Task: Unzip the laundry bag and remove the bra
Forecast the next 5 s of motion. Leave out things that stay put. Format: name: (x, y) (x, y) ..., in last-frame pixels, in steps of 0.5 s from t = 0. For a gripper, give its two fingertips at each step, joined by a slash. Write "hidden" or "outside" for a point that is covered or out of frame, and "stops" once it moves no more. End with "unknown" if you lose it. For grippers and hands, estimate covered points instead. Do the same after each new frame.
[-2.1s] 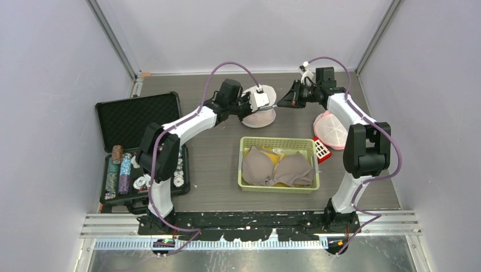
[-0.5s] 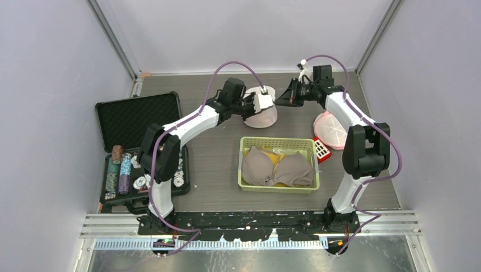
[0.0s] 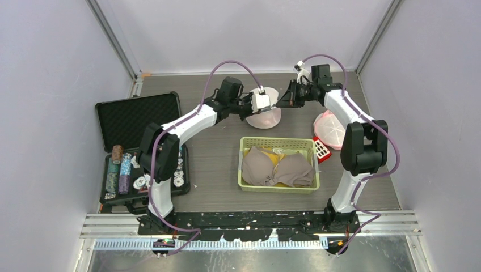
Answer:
white mesh laundry bag: (263, 107) (262, 110) (262, 110) (261, 111) (258, 112) (256, 112) (254, 112) (252, 111) stops
robot's left gripper: (259, 112)/(259, 112) (253, 116)/(253, 117) (253, 117)/(253, 120) (254, 114)/(257, 121) (235, 94)/(243, 96) (242, 108)/(250, 108) (228, 106)/(237, 103) (239, 110)/(244, 109) (241, 102)/(248, 103) (239, 105)/(249, 107) (241, 103)/(251, 106)
robot's right gripper: (278, 105)/(278, 105) (284, 105)/(284, 105) (271, 101)/(280, 106) (271, 115)/(273, 116) (270, 115)/(272, 115) (266, 114)/(268, 114) (265, 114)/(266, 114) (263, 114)/(265, 115) (259, 111)/(264, 112) (256, 111)/(265, 113) (259, 110)/(268, 112)

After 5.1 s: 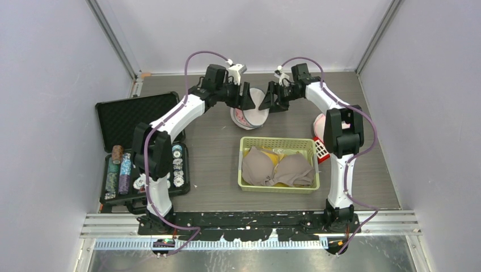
white mesh laundry bag: (250, 108) (255, 112) (263, 116) (263, 115) (263, 115) (263, 116) (263, 116) (262, 116) (256, 109) (251, 101) (250, 100)
pink bra: (247, 113) (248, 113) (250, 113) (250, 113) (249, 112) (248, 112) (248, 112) (249, 111) (246, 99) (243, 88) (243, 85)
robot's left gripper: (246, 103)/(255, 106) (269, 100)/(277, 106) (267, 100)/(275, 106) (236, 90)/(246, 95) (234, 100)/(241, 102) (233, 101)/(237, 101) (232, 103)/(234, 103) (230, 103)/(231, 103) (227, 102)/(227, 102) (225, 105)/(226, 105) (228, 107)/(229, 108)
robot's right gripper: (260, 109)/(269, 112) (289, 95)/(298, 102) (292, 89)/(301, 94) (268, 97)/(276, 99) (250, 106)/(257, 103) (244, 121)/(252, 116) (247, 120)/(247, 120) (245, 108)/(245, 108) (243, 94)/(243, 94) (255, 77)/(255, 77) (251, 72)/(251, 72)

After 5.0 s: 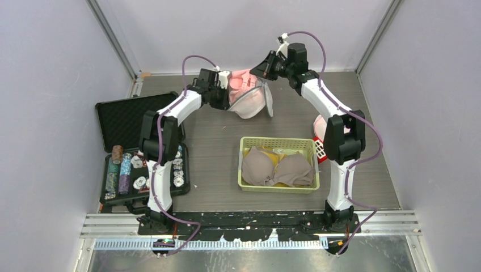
white mesh laundry bag: (250, 100) (250, 98) (249, 105) (251, 110) stops
pink bra: (243, 85) (241, 78) (266, 67) (275, 71) (268, 77) (262, 80) (256, 83) (253, 84) (256, 80) stops
robot's left gripper: (228, 107)/(229, 108) (224, 106)/(224, 106) (219, 105)/(219, 105) (207, 104)/(221, 106) (210, 75)/(223, 80) (220, 68)/(230, 67) (240, 77)/(248, 75) (251, 77)/(256, 76) (256, 79)/(259, 76) (260, 78)/(263, 75) (248, 70)/(252, 70)
robot's right gripper: (252, 72)/(252, 72) (254, 61)/(254, 61) (265, 43)/(266, 43) (264, 41)/(264, 41) (260, 48)/(260, 48) (258, 49)/(258, 49) (253, 53)/(253, 53) (249, 51)/(249, 51) (249, 46)/(249, 46) (250, 41)/(250, 41) (248, 42)/(248, 42)

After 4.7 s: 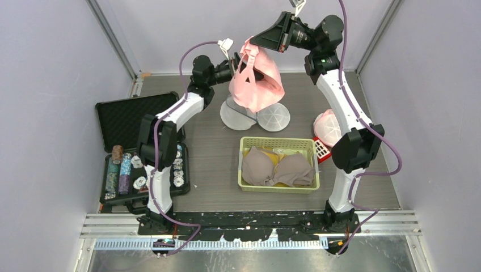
pink bra: (256, 79) (251, 81) (245, 82) (245, 82) (246, 76) (239, 54) (242, 68) (250, 77) (265, 82) (270, 86) (266, 89)
robot's left gripper: (260, 77)/(262, 75) (241, 67)/(245, 68) (240, 66)/(244, 73) (251, 66)/(253, 74) (250, 62)/(250, 62) (235, 49)/(235, 49) (240, 53)/(241, 53) (244, 56)/(245, 56) (266, 61)/(267, 62) (263, 66)/(272, 74) (229, 81)/(245, 94)
robot's right gripper: (249, 41)/(249, 41) (247, 42)/(247, 42) (242, 46)/(242, 46) (243, 43)/(243, 43) (248, 40)/(248, 40) (267, 29)/(265, 32) (278, 48)/(283, 57) (281, 53)/(286, 67) (277, 52)/(280, 60) (281, 55)/(281, 55) (278, 60)/(279, 60)

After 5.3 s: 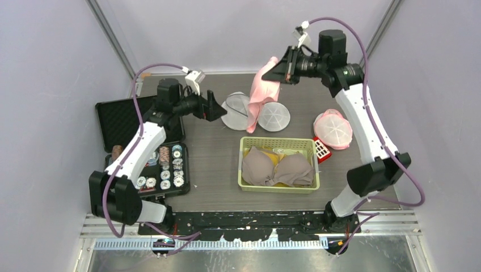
pink bra: (263, 92) (255, 136) (260, 154) (269, 163) (279, 167) (282, 168) (281, 169) (279, 170) (276, 166) stops
robot's left gripper: (213, 105)/(227, 111) (206, 129)/(220, 136) (206, 135)/(219, 142) (207, 136)/(220, 142) (209, 135)/(221, 144) (237, 137)/(241, 157) (259, 151)/(256, 169) (254, 160)/(249, 178) (251, 155)/(248, 173) (252, 149)/(248, 170) (244, 106)/(249, 127)
robot's right gripper: (263, 79)/(263, 79) (255, 122)/(255, 122) (267, 148)/(268, 148) (279, 156)/(282, 158) (289, 152)/(304, 157) (302, 157)/(316, 152) (306, 174)/(312, 167) (302, 172)/(307, 166) (298, 167)/(304, 158) (295, 158)/(303, 145) (281, 119)/(294, 112)

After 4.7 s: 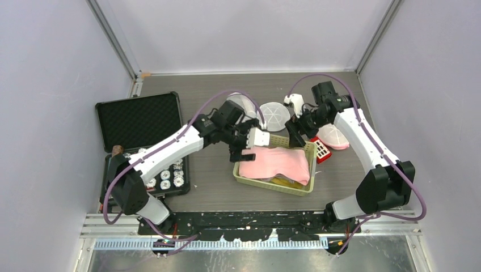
white mesh laundry bag: (254, 113) (254, 113) (254, 113) (254, 113) (250, 111) (245, 108) (243, 107) (245, 107) (253, 104) (271, 99) (276, 97)
robot's left gripper: (252, 137)/(249, 160) (241, 99)/(249, 116) (236, 93)/(247, 107) (242, 89)/(252, 103) (264, 107)/(272, 119) (272, 107)/(279, 114) (276, 108)/(276, 108) (278, 107)/(278, 107) (281, 101)/(284, 104) (263, 83)/(275, 90) (247, 82)/(258, 85)
robot's right gripper: (290, 146)/(300, 134) (283, 107)/(297, 105) (291, 113)/(298, 115) (285, 115)/(289, 117) (282, 109)/(282, 109) (280, 96)/(280, 96) (279, 96)/(280, 98) (279, 96)/(281, 100) (288, 92)/(288, 92) (305, 81)/(305, 81) (301, 75)/(301, 75)

